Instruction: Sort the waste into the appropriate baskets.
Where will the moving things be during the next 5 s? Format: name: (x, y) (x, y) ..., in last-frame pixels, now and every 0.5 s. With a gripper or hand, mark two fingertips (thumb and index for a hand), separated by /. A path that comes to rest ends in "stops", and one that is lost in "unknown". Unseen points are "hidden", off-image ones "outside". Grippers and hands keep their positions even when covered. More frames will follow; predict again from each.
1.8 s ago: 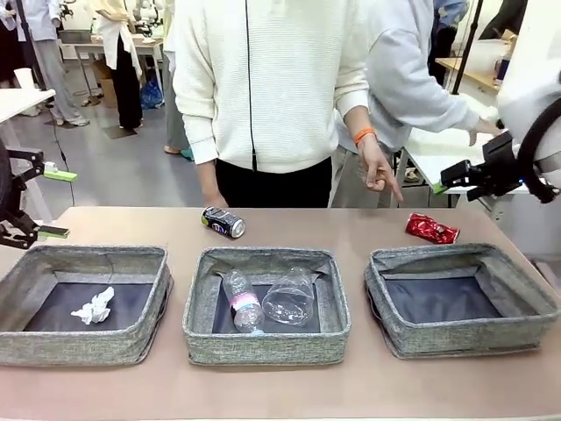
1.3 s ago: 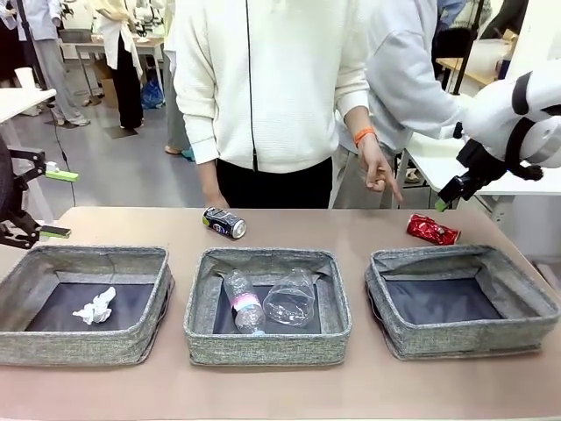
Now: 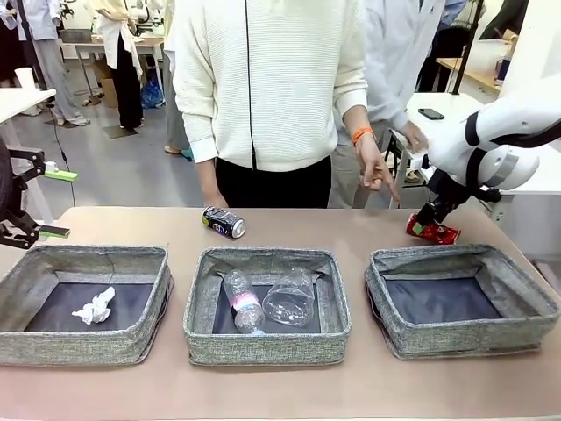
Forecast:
crushed red can: (432, 229) (432, 229) (432, 229) (431, 229) (449, 177) (450, 187) (452, 191) (424, 172) (376, 142) (295, 113) (259, 63)
hand on the left: (228, 210)/(221, 221) (228, 210)/(221, 221) (228, 210)/(221, 221) (228, 210)/(221, 221) (227, 211)/(220, 222) (224, 211)/(217, 222) (209, 211)/(202, 223) (203, 212)/(196, 223) (204, 212)/(197, 224) (216, 212)/(209, 223) (226, 211)/(219, 223)
hand on the right: (366, 184)/(399, 201) (366, 184)/(399, 200) (366, 184)/(398, 200) (366, 184)/(399, 199) (359, 183)/(378, 198) (330, 208)/(339, 220) (304, 213)/(313, 225) (300, 213)/(308, 225) (302, 214)/(309, 226) (313, 215)/(319, 227) (320, 216)/(326, 228)
robot's right gripper: (439, 220)/(418, 229) (430, 226)/(424, 228) (431, 225)/(424, 227) (431, 225)/(425, 227) (447, 177)/(438, 176) (458, 179)/(447, 173) (455, 189)/(444, 183) (431, 183)/(417, 178) (390, 134)/(371, 128) (297, 108)/(273, 103) (261, 61)/(237, 56)

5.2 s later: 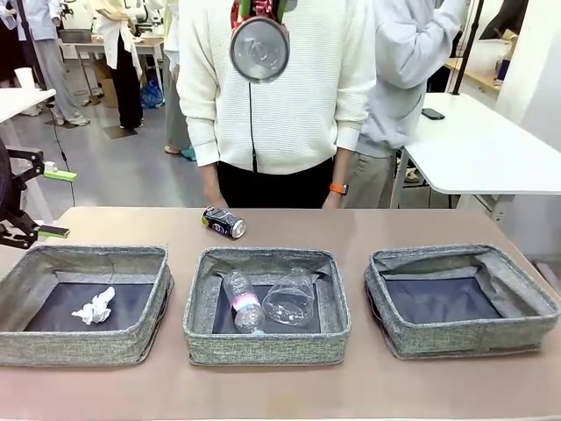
crushed red can: (259, 37) (264, 32) (265, 31) (265, 31) (265, 31) (280, 44) (319, 78) (358, 113) (391, 153) (420, 198) (450, 243)
hand on the right: (321, 217)/(327, 228) (321, 217)/(327, 228) (320, 216)/(326, 227) (318, 214)/(325, 226) (315, 205)/(318, 214) (319, 191)/(323, 198) (339, 187)/(358, 199) (359, 183)/(392, 200) (367, 182)/(407, 201) stops
robot's right gripper: (268, 37)/(244, 33) (274, 29)/(250, 25) (273, 28)/(249, 24) (273, 28)/(249, 24) (273, 27)/(249, 24) (273, 27)/(249, 24) (273, 27)/(249, 24) (310, 61)/(289, 60) (457, 213)/(441, 211) (478, 259)/(465, 251) (474, 253)/(449, 236)

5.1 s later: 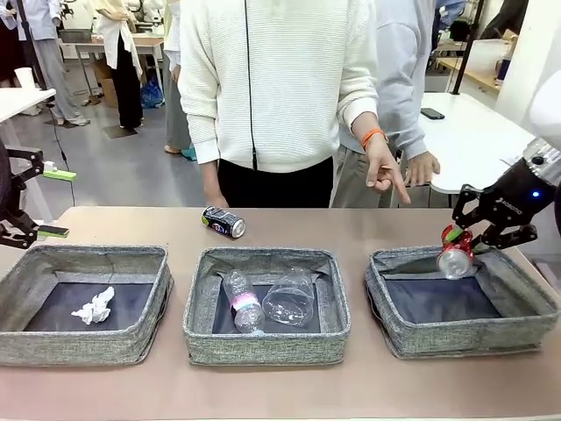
crushed red can: (456, 252) (448, 270) (440, 288) (437, 295) stops
hand on the left: (229, 210)/(222, 221) (226, 211)/(219, 221) (224, 211)/(217, 222) (210, 211)/(204, 223) (205, 211)/(198, 223) (205, 211)/(199, 222) (220, 208)/(212, 217) (240, 194)/(235, 201) (244, 170)/(232, 191) stops
hand on the right: (370, 185)/(409, 203) (349, 180)/(369, 194) (328, 175)/(329, 185) (315, 201)/(319, 212) (310, 212)/(317, 224) (307, 213)/(314, 225) (312, 215)/(318, 226) (319, 217)/(325, 228) (321, 215)/(328, 227) stops
robot's left gripper: (75, 180)/(68, 230) (75, 180)/(68, 230) (75, 180)/(68, 230) (75, 180)/(68, 230) (75, 180)/(68, 230) (75, 180)/(68, 230) (75, 180)/(68, 230) (75, 180)/(68, 230) (75, 180)/(68, 230) (75, 180)/(68, 230) (89, 171)/(77, 213)
robot's right gripper: (481, 255)/(445, 229) (481, 249)/(445, 223) (455, 237)/(421, 201) (456, 216)/(450, 156) (463, 237)/(457, 178) (466, 231)/(460, 172) stops

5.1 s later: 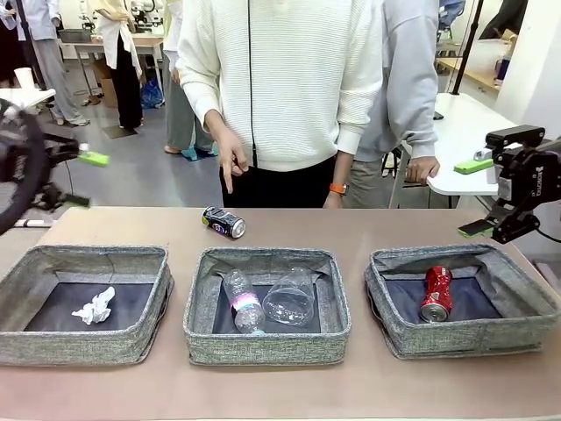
robot's left gripper: (106, 165)/(90, 202) (175, 212)/(152, 208) (178, 241)/(160, 226) (184, 236)/(176, 209) (219, 209)/(230, 179) (221, 212)/(233, 182) (226, 226)/(246, 201) (218, 227)/(241, 207) (218, 235)/(240, 216) (227, 230)/(230, 227) (225, 233)/(231, 228)

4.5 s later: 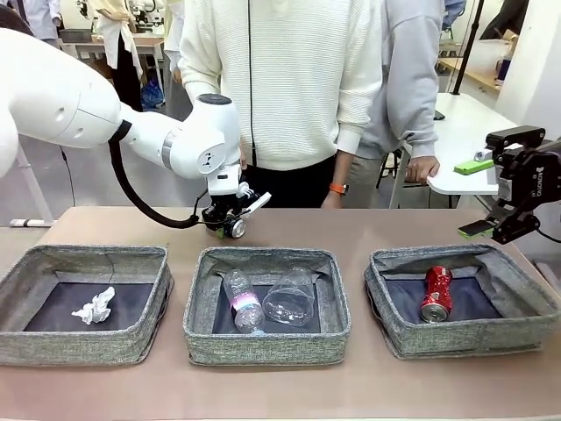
black drink can: (224, 224) (227, 216) (230, 208) (231, 200) (227, 193) (223, 194) (222, 198) (227, 177) (256, 129) (278, 94) (286, 79)
hand on the left: (245, 168)/(231, 191) (237, 174)/(226, 193) (229, 180)/(221, 195) (220, 188)/(215, 199) (207, 203)/(201, 214) (199, 212)/(192, 223) (199, 212)/(192, 224) (210, 212)/(203, 223) (221, 211)/(214, 223) (224, 211)/(217, 223) (226, 211)/(219, 223)
hand on the right: (320, 215)/(327, 226) (318, 215)/(325, 226) (316, 215)/(323, 226) (313, 215)/(320, 226) (303, 214)/(311, 225) (297, 213)/(304, 225) (298, 214)/(305, 225) (308, 215)/(315, 226) (317, 216)/(324, 227) (321, 216)/(327, 228) (323, 217)/(329, 228)
robot's left gripper: (227, 230)/(230, 227) (225, 233)/(231, 228) (223, 235)/(228, 231) (237, 210)/(240, 205) (252, 193)/(248, 191) (247, 196)/(239, 196) (247, 195)/(240, 195) (249, 187)/(241, 189) (281, 135)/(269, 139) (324, 89)/(311, 97) (301, 97)/(289, 105)

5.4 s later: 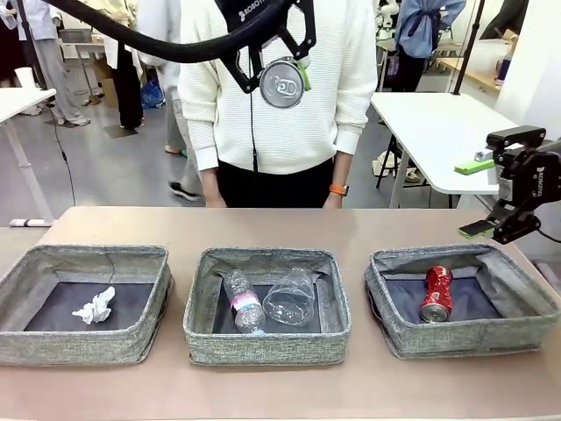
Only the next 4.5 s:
black drink can: (282, 82) (282, 82) (282, 82) (282, 82) (282, 82) (293, 96) (359, 168) (442, 237) (452, 229) (455, 228)
hand on the right: (323, 217)/(329, 228) (322, 216)/(328, 227) (343, 207)/(355, 222) (365, 199)/(382, 216) (381, 195)/(410, 213) (387, 196)/(427, 214) stops
robot's left gripper: (309, 91)/(297, 99) (310, 90)/(297, 98) (310, 90)/(297, 98) (310, 90)/(297, 98) (310, 90)/(297, 98) (310, 91)/(297, 99) (390, 175)/(375, 182) (474, 232)/(460, 232) (474, 227)/(461, 227) (493, 216)/(442, 215)
robot's right gripper: (466, 233)/(460, 173) (466, 233)/(460, 173) (466, 233)/(460, 173) (466, 233)/(460, 173) (466, 233)/(460, 173) (467, 234)/(460, 174) outside outside stops

